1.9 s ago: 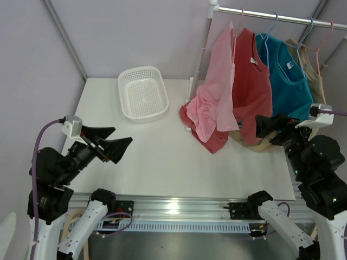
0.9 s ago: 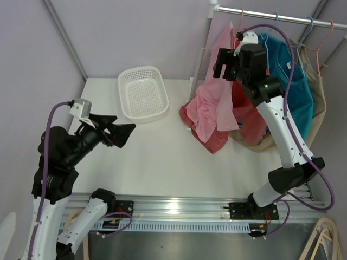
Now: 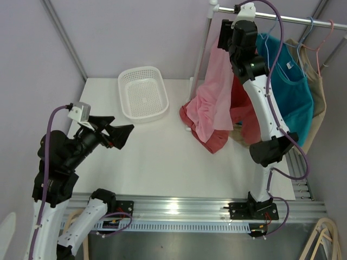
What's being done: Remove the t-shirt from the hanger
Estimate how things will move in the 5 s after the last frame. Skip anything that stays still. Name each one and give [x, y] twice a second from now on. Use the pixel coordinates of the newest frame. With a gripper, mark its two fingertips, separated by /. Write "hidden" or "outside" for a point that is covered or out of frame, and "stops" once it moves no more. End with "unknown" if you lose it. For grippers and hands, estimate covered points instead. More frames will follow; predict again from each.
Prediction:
pink t-shirt: [214, 92] [215, 92] [214, 90] [212, 96] [206, 100] [201, 103] [202, 104] [204, 105] [206, 107] [208, 107] [193, 106]
pink wire hanger: [233, 48] [234, 47] [235, 42] [232, 49] [221, 57] [212, 62] [216, 61] [223, 62] [230, 62] [231, 73] [238, 91]
robot's left gripper: [115, 117]/[133, 124] [115, 117]/[134, 124] [115, 117]/[133, 124] [117, 117]/[135, 126] [134, 101]/[152, 115] [177, 101]/[193, 120] [186, 106]/[198, 121] [194, 121]/[194, 121] [180, 140]/[180, 140] [198, 146]/[198, 146] [186, 70]/[186, 70]
robot's right gripper: [223, 36]/[237, 36] [234, 34]/[235, 34] [237, 29]/[237, 29] [236, 29]/[236, 29] [237, 38]/[237, 38] [218, 43]/[218, 43] [219, 42]/[219, 42] [221, 41]/[221, 41] [235, 37]/[235, 37] [232, 47]/[232, 47] [230, 76]/[231, 76]

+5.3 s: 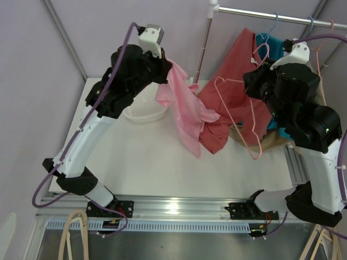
pink t-shirt: [185, 106] [157, 85] [143, 71] [144, 87] [150, 104] stops
pink wire hanger: [243, 101] [234, 87] [227, 73] [228, 68] [233, 56] [227, 48] [222, 46] [220, 49] [225, 49] stops
robot's left gripper: [170, 64]/[170, 64] [139, 19]/[139, 19] outside [117, 18]/[117, 18] [143, 64]/[143, 64] [142, 102]/[157, 95] [138, 90]/[154, 84] [138, 74]/[157, 71] [143, 69]/[164, 69] [153, 61]/[175, 65] [164, 61]/[186, 67]
robot's right gripper: [245, 75]/[246, 75] [233, 63]/[233, 63] [231, 50]/[231, 50] [232, 46]/[232, 46] [236, 32]/[236, 32] [227, 22]/[227, 22] [226, 20]/[226, 20] [218, 30]/[224, 30] [233, 23]/[251, 25] [268, 29]/[286, 33] [267, 41]/[283, 45]

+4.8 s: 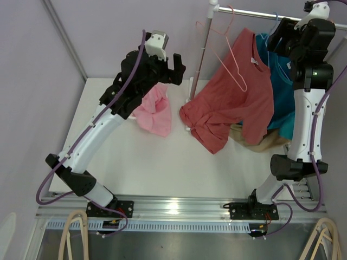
red t-shirt: [234, 100] [234, 100] [233, 99] [230, 98] [227, 99] [223, 107] [221, 112] [219, 112] [220, 112] [218, 117] [217, 124]
blue wire hanger: [264, 55] [264, 55] [264, 54] [258, 50] [258, 48] [258, 69] [256, 80] [253, 80] [255, 79] stops
robot's left gripper: [163, 61]/[185, 67] [166, 63]/[188, 70] [167, 63]/[189, 71] [172, 63]/[194, 73] [179, 71]/[201, 83] [176, 116]/[193, 137] [192, 138]/[204, 162] [215, 137]/[226, 160] [229, 142]/[229, 142] [214, 160]/[214, 160] [214, 185]/[214, 185]
robot's right gripper: [270, 38]/[286, 41] [260, 48]/[270, 50] [262, 46]/[262, 46] [255, 43]/[255, 43] [258, 39]/[258, 39] [258, 59]/[258, 59] [256, 66]/[256, 66] [251, 66]/[251, 66] [254, 66]/[254, 66] [258, 63]/[258, 63] [252, 66]/[252, 66]

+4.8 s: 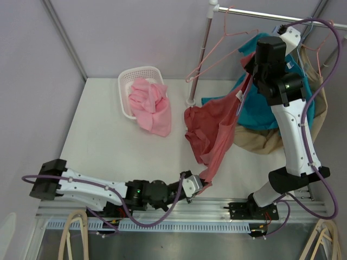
red t-shirt: [216, 125] [218, 122] [219, 122] [212, 126] [198, 127] [189, 120] [161, 95] [151, 96] [151, 109] [154, 115] [153, 114]
blue wire hanger: [253, 71] [260, 89] [265, 104] [259, 114] [244, 128] [253, 104] [255, 72] [251, 55] [246, 46] [242, 46] [243, 50]
robot's left gripper: [211, 181]/[211, 181] [216, 143]/[216, 143] [210, 128]/[210, 128] [192, 124]/[192, 124] [181, 106]/[181, 106] [162, 84]/[162, 84] [143, 12]/[143, 12] [120, 1]/[120, 1] [140, 68]/[140, 68] [153, 103]/[153, 103] [143, 103]/[158, 99]
robot's right gripper: [256, 61]/[256, 61] [247, 69]/[247, 69] [268, 87]/[268, 87] [252, 95]/[252, 95] [241, 117]/[241, 117] [255, 91]/[255, 91] [257, 58]/[257, 58] [253, 39]/[253, 39] [251, 28]/[251, 28] [244, 29]/[244, 29] [242, 35]/[243, 36]

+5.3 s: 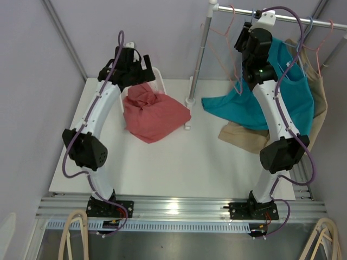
teal t-shirt: [268, 93] [268, 93] [268, 93] [268, 93] [268, 93] [267, 93] [257, 90] [247, 90] [251, 91] [246, 97] [241, 103]
blue wire hanger: [294, 61] [294, 61] [294, 61] [294, 61] [294, 61] [294, 61] [284, 58] [266, 52] [275, 52] [269, 62] [264, 73]
robot's left gripper: [137, 82]/[154, 78] [150, 75]/[170, 75] [154, 79]/[175, 82] [166, 106]/[185, 113] [162, 131]/[180, 139] [161, 131]/[180, 139] [160, 131]/[179, 138] [163, 127]/[181, 137] [170, 124]/[188, 135] [210, 135]/[226, 158] [226, 142]/[240, 162]
robot's right gripper: [242, 35]/[249, 36] [267, 32]/[290, 38] [288, 49]/[310, 57] [294, 56]/[313, 64] [293, 54]/[307, 60] [294, 55]/[300, 57] [285, 52]/[285, 52] [269, 47]/[269, 47] [278, 47]/[278, 47] [263, 73]/[263, 73] [260, 76]/[260, 76]

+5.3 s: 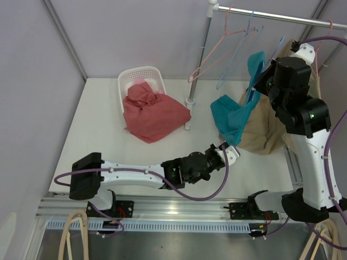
teal t-shirt: [238, 107] [234, 126] [232, 124] [229, 134] [214, 112] [182, 91] [163, 93] [163, 98] stops
blue wire hanger: [242, 50] [242, 50] [242, 49] [242, 50] [242, 50] [242, 50] [242, 49] [246, 51] stops
blue wire hanger: [261, 79] [259, 80] [260, 86] [268, 105] [270, 79] [270, 55] [266, 47] [265, 52] [266, 56] stops
robot's left gripper: [232, 146]/[232, 146] [229, 183]/[229, 183] [228, 175]/[228, 175] [224, 130]/[224, 130] [206, 109]/[206, 109] [151, 15]/[151, 15] [133, 48]/[133, 48] [138, 92]/[138, 92] [134, 97]/[149, 92] [133, 73]/[151, 69] [155, 102]/[173, 101]
robot's right gripper: [260, 76]/[260, 76] [261, 70]/[261, 70] [256, 77]/[256, 77] [266, 96]/[266, 96] [277, 70]/[277, 70] [277, 35]/[277, 35] [268, 33]/[268, 33] [266, 47]/[266, 47] [261, 45]/[271, 48] [269, 41]/[291, 48] [283, 48]/[308, 59]

